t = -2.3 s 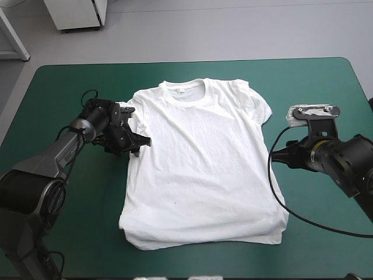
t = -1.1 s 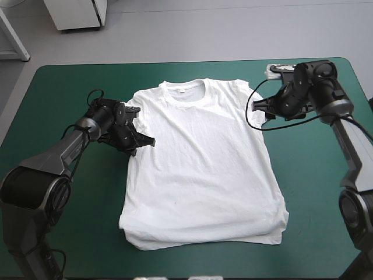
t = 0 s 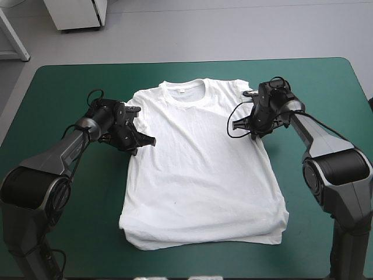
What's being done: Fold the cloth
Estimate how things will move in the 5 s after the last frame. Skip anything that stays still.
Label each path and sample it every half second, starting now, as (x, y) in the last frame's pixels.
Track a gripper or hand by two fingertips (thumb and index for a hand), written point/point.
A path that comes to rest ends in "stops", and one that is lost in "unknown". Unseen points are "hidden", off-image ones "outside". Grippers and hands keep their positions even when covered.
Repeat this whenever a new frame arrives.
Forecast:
white t-shirt: (201, 166) (201, 165) (200, 151) (197, 118) (196, 102) (202, 98) (208, 97) (210, 111) (207, 131) (209, 146) (209, 146)
left gripper: (135, 155)/(132, 154) (136, 143)/(133, 142) (128, 109)/(125, 108) (110, 69)/(107, 67) (110, 47)/(107, 45) (129, 56)/(126, 54) (146, 83)/(143, 82) (145, 127)/(141, 126) (138, 170)/(134, 168) (133, 190)/(130, 185) (132, 182)/(129, 165)
right gripper: (254, 139)/(258, 138) (254, 123)/(258, 122) (263, 98)/(266, 96) (279, 71)/(282, 69) (281, 53)/(284, 51) (272, 59)/(275, 58) (263, 83)/(267, 83) (264, 130)/(267, 129) (272, 175)/(275, 174) (276, 188)/(280, 183) (279, 170)/(281, 153)

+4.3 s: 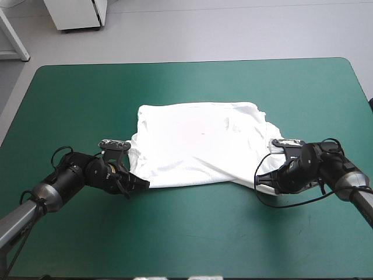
left gripper: (133, 192)/(130, 191) (132, 184)/(129, 171) (130, 176)/(127, 156) (126, 167)/(121, 147) (126, 167)/(121, 147) (126, 167)/(121, 147) (126, 167)/(121, 147) (126, 166)/(121, 146) (126, 165)/(121, 145) (131, 174)/(122, 159) (138, 189)/(124, 181)
right gripper: (276, 193)/(279, 192) (278, 176)/(281, 162) (284, 161)/(287, 142) (293, 150)/(299, 137) (291, 147)/(295, 139) (289, 144)/(292, 141) (272, 129)/(274, 125) (272, 143)/(274, 134) (271, 157)/(273, 142) (273, 165)/(276, 148) (276, 169)/(280, 152)
hand on the left: outside outside outside outside outside outside outside outside (107, 1)/(105, 4) (108, 3)/(107, 7) (110, 7)/(108, 11)
hand on the right: outside outside outside outside outside (353, 55)/(357, 58) (276, 41)/(280, 44) (247, 29)/(249, 33) (217, 17)/(219, 22) (206, 10)/(208, 15) (203, 4)/(206, 9)

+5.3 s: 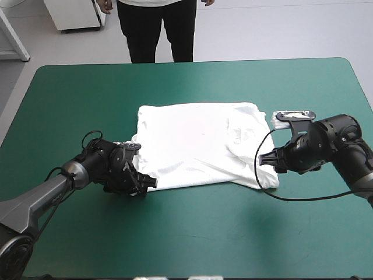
white t-shirt: (205, 145) (205, 145) (205, 146) (204, 143) (203, 141) (203, 138) (202, 123) (202, 118) stops
left gripper: (142, 196)/(125, 191) (139, 193)/(135, 192) (140, 191)/(136, 189) (143, 182)/(139, 181) (146, 174)/(143, 172) (149, 162)/(145, 161) (144, 119)/(141, 118) (149, 111)/(144, 110) (157, 101)/(143, 100) (178, 104)/(167, 103) (199, 123)/(195, 122)
right gripper: (277, 171)/(283, 154) (275, 172)/(284, 159) (268, 172)/(287, 171) (266, 167)/(280, 166) (264, 162)/(272, 161) (262, 154)/(265, 153) (259, 114)/(262, 113) (250, 106)/(256, 106) (249, 94)/(264, 96) (266, 88)/(280, 90) (278, 86)/(292, 89)
hand on the left: (111, 9)/(109, 13) (116, 7)/(114, 12) (116, 5)/(114, 10) (118, 6)/(116, 11) (120, 6)/(119, 12) (123, 7)/(121, 13) (125, 11)/(123, 16) (124, 10)/(122, 15) stops
hand on the right: (202, 1)/(206, 6) (206, 0)/(208, 1) outside outside outside outside (213, 2)/(216, 6) (224, 1)/(227, 4) (219, 1)/(222, 3) stops

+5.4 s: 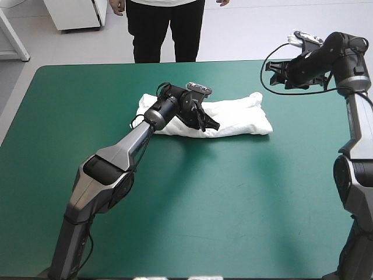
white t-shirt: (202, 118) (202, 118) (199, 117) (196, 116) (189, 112) (187, 110) (178, 112) (170, 114) (168, 116) (168, 116) (173, 116)
left gripper: (201, 129)/(197, 128) (201, 129)/(197, 128) (201, 129)/(197, 128) (201, 129)/(197, 128) (197, 127)/(192, 125) (184, 123)/(180, 121) (138, 152)/(134, 148) (106, 174)/(103, 169) (114, 178)/(110, 174) (115, 176)/(112, 172) (117, 175)/(113, 171)
right gripper: (271, 84)/(287, 89) (258, 110)/(276, 115) (250, 118)/(262, 123) (243, 116)/(246, 118) (225, 103)/(229, 105) (219, 98)/(222, 100) (186, 104)/(190, 106) (159, 108)/(164, 112) (158, 108)/(168, 112) (188, 109)/(197, 110) (198, 122)/(205, 123)

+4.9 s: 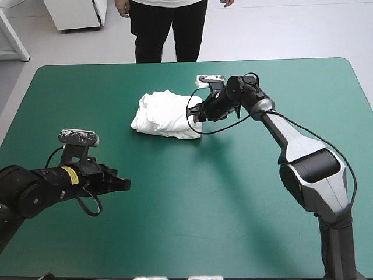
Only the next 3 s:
white t-shirt: (168, 116) (185, 117) (202, 119) (231, 125) (281, 140) (308, 152) (322, 159)
right gripper: (194, 121)/(202, 121) (209, 125)/(215, 126) (224, 128)/(228, 131) (250, 136)/(253, 140) (296, 156)/(299, 160) (322, 171)/(324, 175) (335, 178)/(337, 183)
hand on the left: (128, 13)/(128, 17) (126, 16)/(126, 20) (124, 18)/(124, 23) (123, 20)/(122, 26) outside outside outside
hand on the right: (221, 2)/(225, 6) (217, 4)/(221, 8) (213, 6)/(216, 10) (210, 8)/(213, 12) outside outside outside

